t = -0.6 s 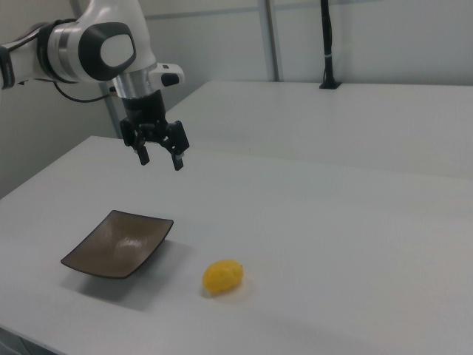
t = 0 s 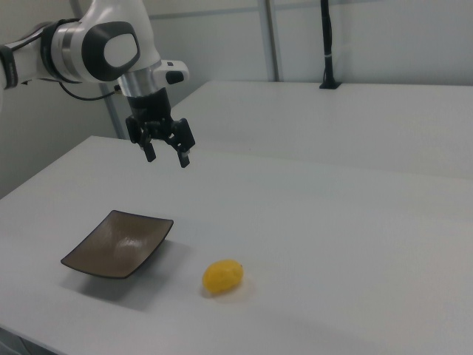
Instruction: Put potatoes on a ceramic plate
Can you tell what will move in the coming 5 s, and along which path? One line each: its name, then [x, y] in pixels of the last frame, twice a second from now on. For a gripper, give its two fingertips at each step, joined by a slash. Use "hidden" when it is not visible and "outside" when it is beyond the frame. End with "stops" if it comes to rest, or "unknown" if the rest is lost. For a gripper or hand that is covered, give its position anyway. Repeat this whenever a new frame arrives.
yellow potato: [222, 277] [222, 277] [222, 277] [223, 275] [226, 269] [222, 261] [187, 247] [153, 232] [122, 224] [101, 239] [121, 240]
gripper: [185, 166]/[154, 161] [207, 184]/[183, 172] [224, 245]/[208, 225] [229, 272]/[217, 249] [232, 284]/[224, 268] [234, 262]/[225, 246] [182, 232]/[174, 217] [139, 218]/[130, 204] [133, 225]/[125, 212] [135, 224]/[125, 209] [134, 217]/[120, 200]

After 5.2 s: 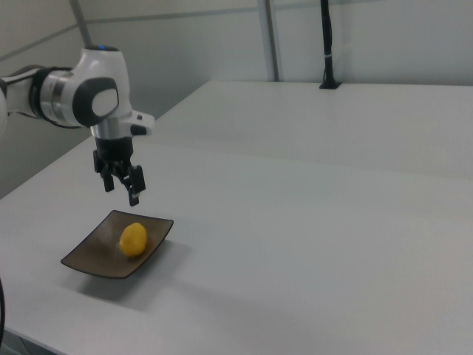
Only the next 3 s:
gripper: [134, 204]/[111, 191] [160, 177]/[128, 172] [170, 170]/[139, 163] [185, 169]/[154, 161] [178, 166]/[147, 158] [184, 167]/[153, 159] [186, 167]/[155, 159]

